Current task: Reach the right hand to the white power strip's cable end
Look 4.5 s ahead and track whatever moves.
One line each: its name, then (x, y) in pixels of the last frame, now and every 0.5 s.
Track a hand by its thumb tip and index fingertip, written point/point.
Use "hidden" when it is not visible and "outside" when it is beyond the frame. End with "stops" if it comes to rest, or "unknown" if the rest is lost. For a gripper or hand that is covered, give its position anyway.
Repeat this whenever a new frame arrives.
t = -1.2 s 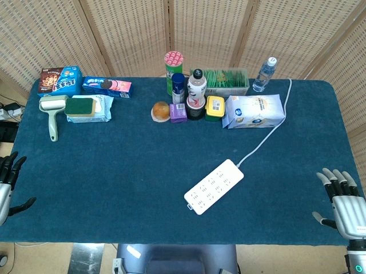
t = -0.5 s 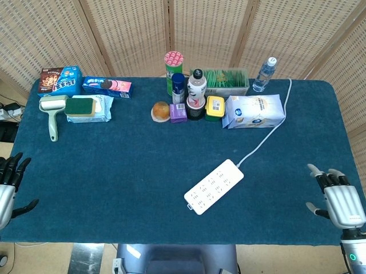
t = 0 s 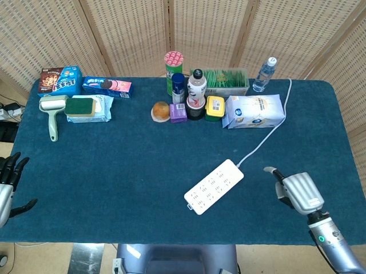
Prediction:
left robot hand: (37, 200)/(29, 158) (41, 202)/(34, 160) (45, 202)/(40, 160) (45, 202)/(40, 160) (44, 202)/(38, 160) (43, 203)/(37, 161) (43, 203)/(36, 160) (42, 202)/(35, 160) (41, 202)/(33, 159) (40, 202)/(31, 159)
right robot hand: (277, 184)/(265, 169) (248, 184)/(236, 175) (234, 187)/(223, 177) (231, 183)/(221, 174) (235, 179)/(226, 170) (237, 178)/(228, 169) (238, 178)/(230, 170) (238, 177)/(230, 169) (241, 171)/(231, 161) (245, 163)/(234, 151)

